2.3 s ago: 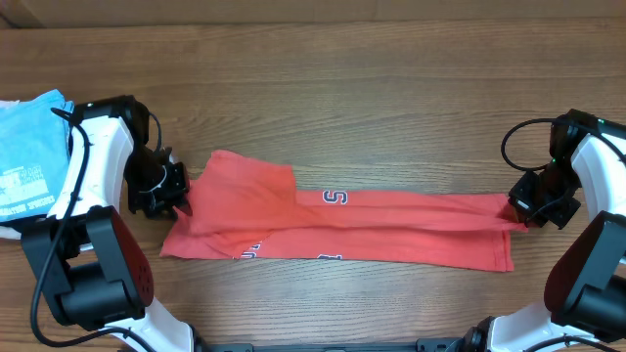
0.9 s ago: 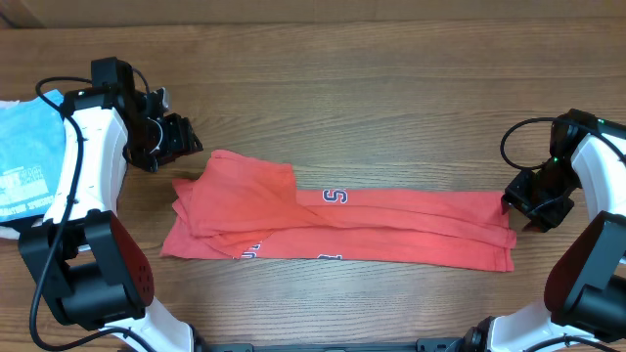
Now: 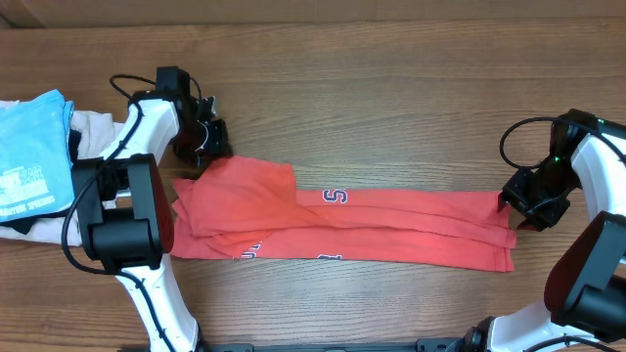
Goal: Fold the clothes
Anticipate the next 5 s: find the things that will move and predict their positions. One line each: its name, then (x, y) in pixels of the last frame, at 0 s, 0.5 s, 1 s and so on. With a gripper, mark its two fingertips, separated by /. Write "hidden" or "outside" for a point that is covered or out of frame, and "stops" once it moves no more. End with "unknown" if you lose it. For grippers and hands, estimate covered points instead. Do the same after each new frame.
robot's left gripper: (223, 155)/(230, 153) (242, 141)/(242, 141) (249, 182)/(249, 182) (258, 182)/(258, 182) (276, 184)/(277, 184) (298, 197)/(304, 200) (286, 211)/(288, 211) (278, 222)/(284, 223) (280, 192)/(288, 192) (268, 190)/(277, 189) (264, 197)/(283, 195)
robot's right gripper: (499, 212)/(517, 227) (499, 212)/(517, 227) (499, 212)/(518, 227) (499, 212)/(518, 227) (499, 212)/(518, 227) (499, 212)/(518, 227) (499, 212)/(518, 227) (498, 213)/(517, 228) (497, 212)/(516, 227) (485, 209)/(506, 225) (469, 221)/(487, 236)

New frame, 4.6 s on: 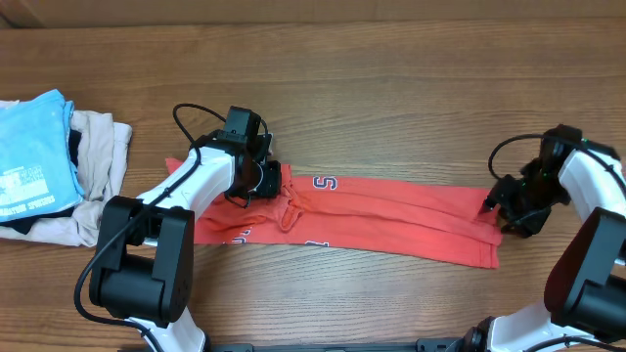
red printed T-shirt: (326, 214) (321, 218) (325, 207) (345, 196) (336, 202) (330, 204) stops
robot's left gripper: (268, 191)/(278, 190) (263, 200)/(282, 198) (268, 172)/(288, 170) (264, 196)/(279, 194) (237, 182)/(253, 177) stops
robot's right gripper: (480, 213)/(500, 230) (471, 220)/(480, 227) (476, 181)/(477, 182) (530, 152)/(531, 153) (425, 154)/(426, 154) (361, 186)/(362, 185) (353, 184)/(379, 178) (327, 199)/(349, 193) (331, 182)/(356, 176) (345, 179)/(346, 179) (341, 159)/(342, 159)

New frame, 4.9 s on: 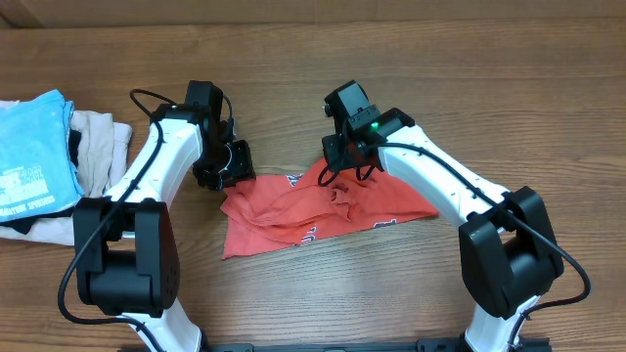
red printed T-shirt: (329, 202) (329, 202) (329, 202) (329, 202) (331, 201) (321, 199) (243, 169) (275, 175) (286, 182) (288, 178) (290, 174)
robot's left gripper: (236, 183)/(254, 177) (236, 183)/(254, 177) (235, 183)/(255, 177) (232, 190)/(256, 183) (223, 209)/(252, 202) (241, 206)/(243, 205) (177, 139)/(178, 138) (264, 141)/(267, 140) (301, 171)/(303, 170) (317, 157)/(330, 155) (261, 136)/(279, 134)
robot's right gripper: (339, 155)/(339, 155) (364, 178)/(371, 177) (370, 196)/(377, 196) (348, 206)/(355, 204) (373, 162)/(384, 160) (373, 160)/(385, 158) (374, 160)/(386, 158) (375, 163)/(387, 161) (375, 164)/(388, 162) (375, 164)/(388, 162) (371, 161)/(385, 158)

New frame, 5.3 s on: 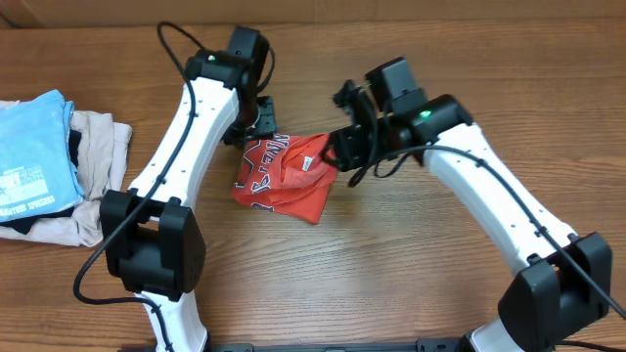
red printed T-shirt: (290, 175) (284, 177) (279, 182) (272, 188) (272, 191) stops
robot's left gripper: (242, 138)/(261, 134) (236, 149)/(256, 145) (226, 167)/(244, 164) (221, 199)/(229, 198) (226, 144)/(238, 142) (233, 182)/(240, 182) (238, 198)/(239, 198) (219, 147)/(236, 143) (245, 178)/(258, 178) (244, 191)/(258, 191) (246, 191)/(251, 191)
robot's right gripper: (320, 159)/(338, 152) (298, 179)/(308, 172) (332, 210)/(341, 205) (344, 200)/(354, 198) (289, 202)/(303, 199) (304, 209)/(321, 207) (341, 168)/(359, 166) (332, 164)/(348, 168) (297, 210)/(309, 212) (301, 217)/(307, 218) (309, 223)/(309, 223)

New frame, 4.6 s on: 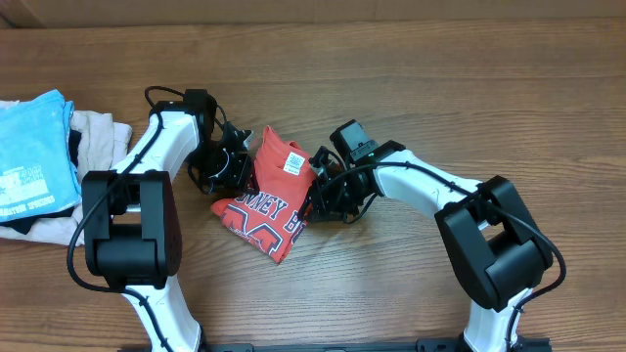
red printed T-shirt: (275, 196) (275, 194) (272, 197) (271, 200) (272, 207) (164, 165) (61, 145) (33, 149) (28, 152) (29, 152) (21, 153)
robot's left gripper: (244, 191)/(258, 191) (247, 192)/(250, 191) (239, 200)/(247, 198) (208, 170)/(249, 161) (265, 178)/(278, 177) (156, 134)/(158, 133) (17, 119)/(21, 117) outside outside outside (9, 165)/(16, 131)
robot's right gripper: (300, 218)/(307, 219) (311, 222)/(312, 222) (335, 203)/(339, 204) (337, 202)/(342, 203) (338, 202)/(343, 203) (389, 190)/(393, 192) (397, 193)/(402, 194) (397, 194)/(402, 196) stops

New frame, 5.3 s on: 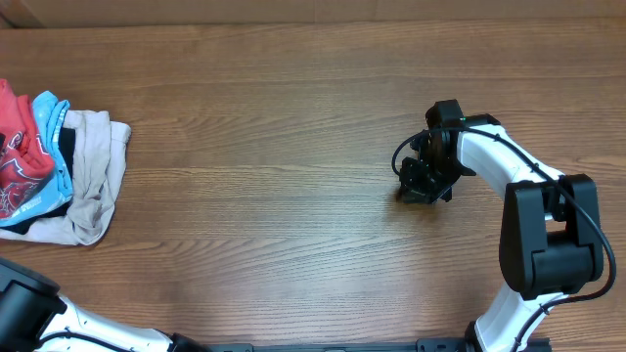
red printed T-shirt: (4, 153) (8, 153) (13, 154) stops
robot's left gripper: outside/(3, 136) outside (94, 65)/(142, 50) (159, 120)/(210, 111) (156, 185)/(213, 183) (144, 222)/(203, 218) (144, 223)/(203, 219) (144, 223)/(203, 219) (144, 223)/(203, 219) (142, 225)/(201, 222) (149, 223)/(205, 219)
robot's right gripper: (399, 198)/(404, 200) (398, 191)/(406, 193) (384, 107)/(425, 112) (397, 116)/(440, 124) (435, 151)/(485, 157) (454, 180)/(508, 186) (461, 186)/(515, 191) (448, 197)/(500, 193) stops

